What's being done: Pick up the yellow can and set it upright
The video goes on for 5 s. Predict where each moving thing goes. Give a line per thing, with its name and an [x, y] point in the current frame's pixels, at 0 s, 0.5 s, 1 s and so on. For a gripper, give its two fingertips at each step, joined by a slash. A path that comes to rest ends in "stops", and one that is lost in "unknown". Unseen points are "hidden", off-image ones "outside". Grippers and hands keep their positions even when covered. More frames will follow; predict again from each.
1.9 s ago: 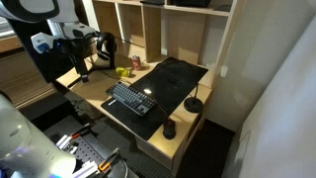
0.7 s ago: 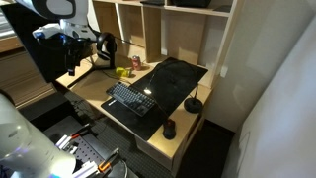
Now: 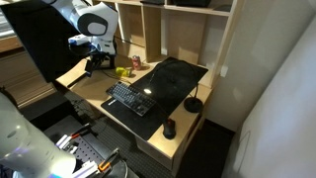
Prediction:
gripper: [90, 76]/[97, 69] [100, 75]/[108, 68] [109, 72]/[118, 66] [111, 77]/[119, 71] [117, 74]/[124, 67] [117, 74]/[124, 67] [121, 73]/[127, 66] [124, 75]/[129, 68] [127, 76]/[131, 68] [127, 76]/[131, 69] [127, 76]/[130, 71]

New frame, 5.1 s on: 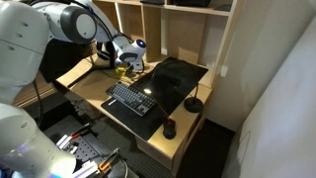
yellow can: [123, 72] [126, 70] [126, 58] [126, 56] [125, 60] [124, 63] [123, 61] [122, 59] [120, 59] [131, 46] [134, 41]
gripper: [127, 76]/[130, 71] [132, 73]/[134, 67] [134, 57]/[133, 50] [134, 55]/[133, 48] [130, 60]/[125, 55] [131, 61]/[126, 56] [127, 61]/[122, 56] [127, 56]/[121, 52] [126, 56]/[121, 51] [141, 37]/[135, 34] [138, 32]/[131, 31]

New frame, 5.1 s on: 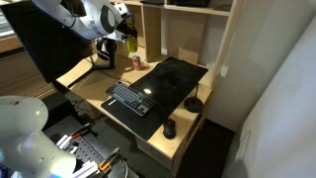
yellow can: [132, 44] [126, 55] [124, 58] [122, 59] [120, 60] [118, 61] [119, 61] [123, 61] [127, 64] [128, 66] [130, 68]
gripper: [136, 36]/[129, 35] [132, 47]/[124, 45] [129, 51]/[121, 48] [125, 51]/[118, 48] [125, 51]/[118, 48] [123, 54]/[117, 51] [123, 54]/[117, 51] [128, 52]/[121, 50] [130, 58]/[124, 56] [131, 61]/[125, 59] [133, 61]/[127, 59]

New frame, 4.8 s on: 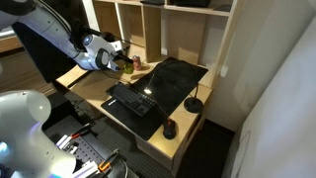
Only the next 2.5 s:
gripper: [132, 61]/[126, 59] [134, 63]/[128, 60] [133, 63]/[128, 61] [133, 64]/[128, 61] [132, 67]/[125, 64] [131, 71]/[123, 68]

